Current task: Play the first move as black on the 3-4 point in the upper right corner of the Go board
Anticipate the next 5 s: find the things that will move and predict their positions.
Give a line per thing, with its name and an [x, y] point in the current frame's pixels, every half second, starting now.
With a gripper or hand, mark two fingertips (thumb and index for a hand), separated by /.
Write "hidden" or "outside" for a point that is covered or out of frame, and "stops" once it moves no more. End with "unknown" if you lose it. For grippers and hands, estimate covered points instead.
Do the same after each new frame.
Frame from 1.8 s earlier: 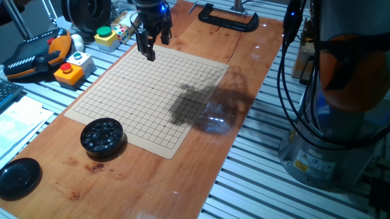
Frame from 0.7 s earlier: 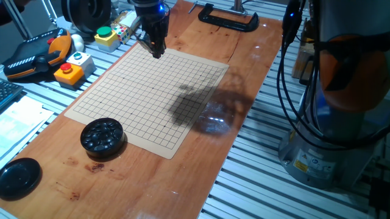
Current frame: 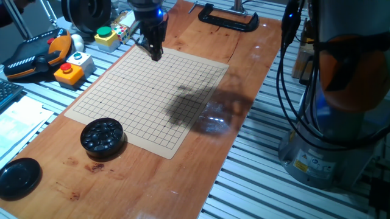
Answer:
human hand: [20, 9]/[25, 5] [21, 9]/[27, 4] [22, 9]/[29, 5] [23, 10]/[29, 6] [22, 12]/[27, 9] [21, 14]/[26, 11] [21, 16]/[26, 13] [21, 16]/[26, 13] [21, 15]/[27, 12] [22, 12]/[27, 9] [22, 10]/[27, 6]
gripper: [156, 60]/[156, 60] [148, 69]/[148, 69] [144, 74]/[144, 74] [142, 79]/[142, 79] [140, 85]/[140, 85] [137, 91]/[137, 91] [135, 95]/[135, 95] stops

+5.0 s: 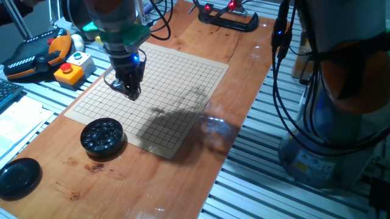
gripper: [134, 97]/[134, 97] [128, 99]/[128, 99] [114, 106]/[114, 106] [110, 111]/[110, 111] [110, 118]/[110, 118] [105, 121]/[105, 121] [104, 122]/[104, 122] [102, 125]/[105, 122] [102, 127]/[105, 124] stops

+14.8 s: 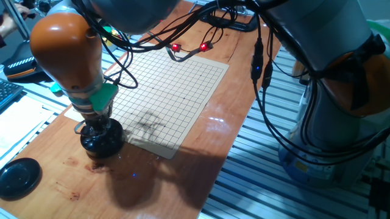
black Go stone: [105, 133] [104, 132] [104, 131] [103, 128] [102, 120] [110, 112] [122, 108] [128, 109] [131, 112] [134, 114] [137, 113]
gripper: [102, 130]/[104, 128] [103, 129]/[103, 129] [103, 128]/[103, 127] [103, 125]/[103, 125] [103, 118]/[103, 118] [110, 108]/[111, 108] [122, 104]/[122, 104] [130, 108]/[130, 108] [132, 112]/[132, 112] stops

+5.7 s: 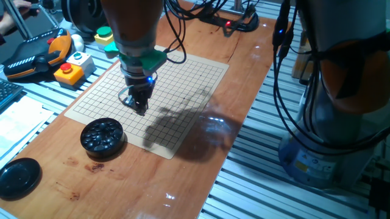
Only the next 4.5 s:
black Go stone: [141, 113] [147, 115] [152, 116] [154, 120] [154, 120] [154, 120] [154, 120] [154, 120] [155, 121] [160, 124]
gripper: [140, 112]/[140, 112] [146, 112]/[146, 112] [152, 115]/[152, 115] [153, 118]/[153, 118] [153, 118]/[153, 118] [153, 119]/[153, 119] [153, 119]/[153, 119] [153, 119]/[153, 119] [153, 119]/[153, 119] [159, 123]/[159, 123]

